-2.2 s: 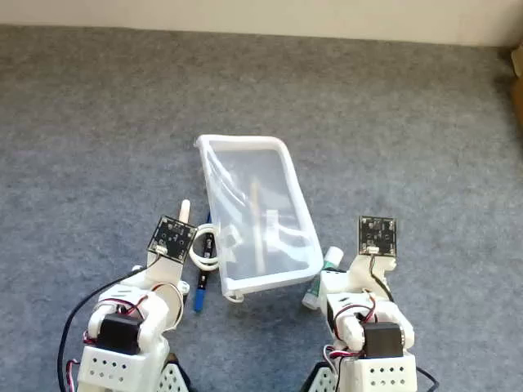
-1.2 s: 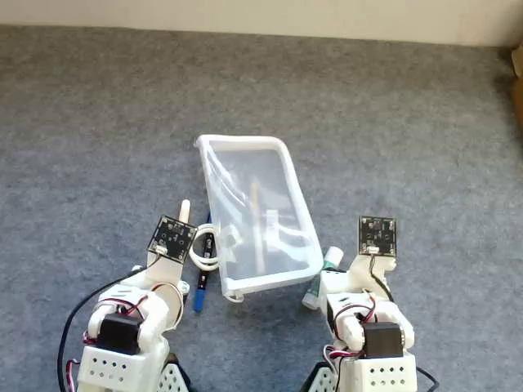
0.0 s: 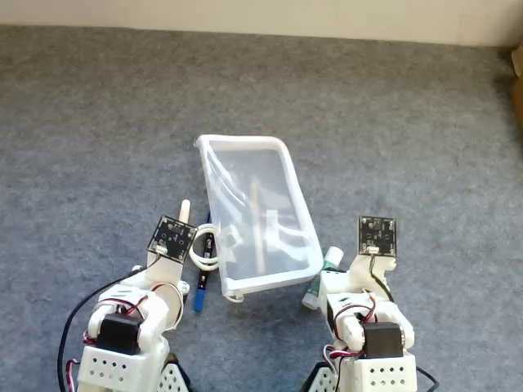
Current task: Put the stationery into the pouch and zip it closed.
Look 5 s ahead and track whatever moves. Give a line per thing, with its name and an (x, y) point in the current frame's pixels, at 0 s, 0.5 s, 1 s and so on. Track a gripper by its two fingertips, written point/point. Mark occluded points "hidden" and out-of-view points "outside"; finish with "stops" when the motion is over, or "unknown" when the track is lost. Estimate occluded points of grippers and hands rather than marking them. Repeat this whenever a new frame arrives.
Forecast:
translucent white zipper pouch: (257, 212) (257, 212) (257, 212) (257, 212) (257, 212) (262, 202) (268, 189) (266, 157) (266, 149) stops
left gripper: (166, 278)/(172, 281) (166, 278)/(172, 281) (153, 269)/(160, 271) (144, 246)/(151, 249) (171, 250)/(205, 272) (196, 248)/(227, 269) (217, 243)/(238, 258) (228, 222)/(242, 232) (222, 206)/(236, 215) (222, 215)/(234, 224) (239, 243)/(249, 252)

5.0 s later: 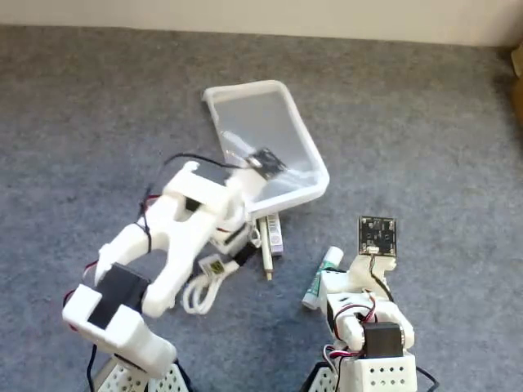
left gripper: (239, 243)/(249, 252) (248, 243)/(258, 251) (189, 230)/(204, 234) (157, 238)/(174, 241) (133, 251)/(150, 252) (122, 256)/(140, 257) (122, 256)/(140, 257) (122, 256)/(140, 257) (122, 256)/(140, 257) (118, 247)/(160, 242) (139, 227)/(192, 225)
right gripper: (341, 273)/(349, 273) (341, 273)/(349, 273) (335, 263)/(344, 263) (308, 262)/(322, 258) (276, 262)/(294, 253) (247, 258)/(272, 245) (238, 254)/(266, 242) (243, 257)/(268, 247) (250, 257)/(262, 252) (245, 241)/(255, 237) (239, 222)/(248, 218)

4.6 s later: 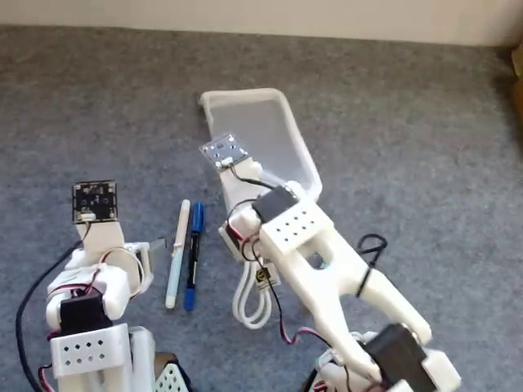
translucent white zipper pouch: (260, 150) (260, 153) (259, 157) (258, 162) (256, 167) (254, 168) (253, 166) (250, 163) (248, 162) (248, 163) (253, 173)
left gripper: (117, 245)/(165, 238) (145, 222)/(199, 222) (168, 216)/(224, 220) (171, 211)/(227, 218) (175, 210)/(229, 221) (180, 220)/(228, 236) (192, 215)/(224, 225) (199, 213)/(212, 217) (194, 210)/(202, 214) (186, 207)/(195, 211) (177, 207)/(209, 214)
right gripper: (244, 237)/(253, 233) (238, 218)/(247, 214) (239, 218)/(248, 213) (234, 228)/(243, 223) (229, 236)/(238, 231) (229, 236)/(238, 231) (231, 240)/(240, 235) (245, 235)/(254, 230) (267, 230)/(276, 225) (290, 231)/(299, 227) (284, 234)/(294, 229)

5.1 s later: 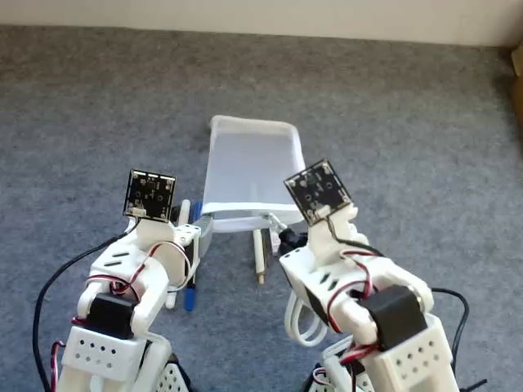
translucent white zipper pouch: (253, 176) (255, 184) (251, 190) (250, 192) (255, 193) (261, 194) (249, 205) (240, 208) (236, 202) (229, 187) (217, 175)
left gripper: (177, 207)/(211, 215) (183, 211)/(201, 217) (184, 214)/(196, 219) (184, 215)/(195, 220) (188, 215)/(200, 220) (193, 215)/(206, 220) (186, 218)/(197, 223) (178, 217)/(188, 221) (177, 196)/(187, 200) (170, 176)/(179, 178) (156, 169)/(166, 170)
right gripper: (281, 235)/(291, 230) (276, 252)/(285, 247) (293, 250)/(302, 245) (308, 252)/(317, 247) (309, 254)/(318, 249) (306, 256)/(315, 251) (311, 260)/(335, 249) (315, 249)/(348, 237) (314, 231)/(345, 221) (310, 230)/(341, 224) (306, 223)/(335, 220)

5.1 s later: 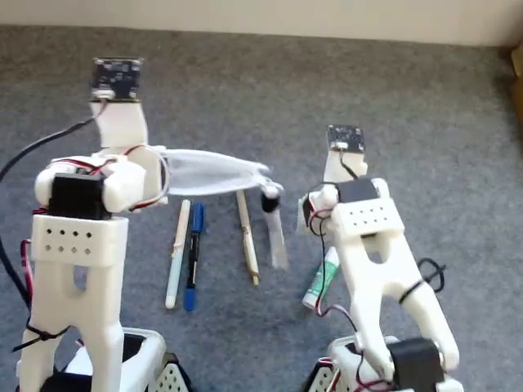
translucent white zipper pouch: (215, 173) (175, 167) (174, 179) (175, 180) (175, 181) (175, 181) (175, 180) (175, 180) (173, 182) (170, 183) (170, 179)
small white eraser box: (275, 232) (275, 232) (275, 232) (275, 232) (275, 232) hidden hidden hidden hidden (231, 145) (210, 147)
left gripper: (154, 167)/(163, 168) (119, 173)/(128, 171) (118, 176)/(127, 175) (119, 177)/(128, 176) (119, 179)/(129, 178) (119, 178)/(129, 177) (119, 178)/(129, 177) stops
right gripper: (305, 220)/(333, 218) (275, 223)/(303, 219) (257, 212)/(286, 207) (253, 210)/(283, 204) (258, 227)/(285, 220) (262, 221)/(284, 215) (265, 215)/(283, 209) (269, 209)/(282, 203) (246, 182)/(264, 175) (224, 156)/(247, 146) (198, 151)/(221, 140)

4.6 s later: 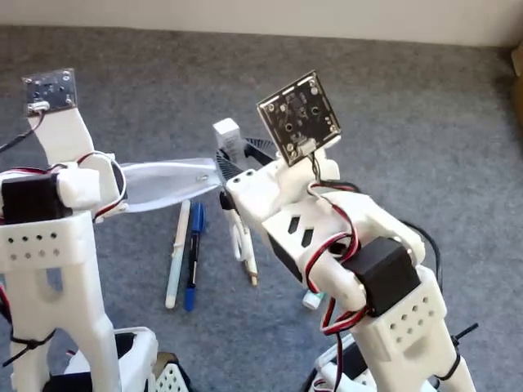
translucent white zipper pouch: (170, 184) (171, 178) (171, 172) (172, 167) (172, 167) (172, 166) (173, 167) (174, 167) (165, 167) (145, 164) (133, 163)
small white eraser box: (231, 145) (204, 147) (178, 148) (156, 150) (155, 152) (154, 155) (157, 160) (168, 174) (160, 173) (133, 174) (122, 173)
left gripper: (114, 183)/(124, 181) (115, 178)/(125, 176) (116, 173)/(125, 171) (116, 169)/(126, 167) (116, 169)/(126, 167) (116, 169)/(126, 167) (117, 170)/(127, 168) (121, 170)/(131, 168) (114, 169)/(123, 168) (92, 171)/(102, 169) (81, 173)/(91, 170)
right gripper: (219, 150)/(244, 140) (192, 151)/(216, 140) (165, 151)/(188, 140) (143, 152)/(166, 141) (142, 155)/(164, 143) (140, 157)/(162, 145) (143, 165)/(161, 147) (157, 177)/(182, 148) (199, 191)/(229, 161) (231, 193)/(264, 174) (228, 209)/(260, 192)

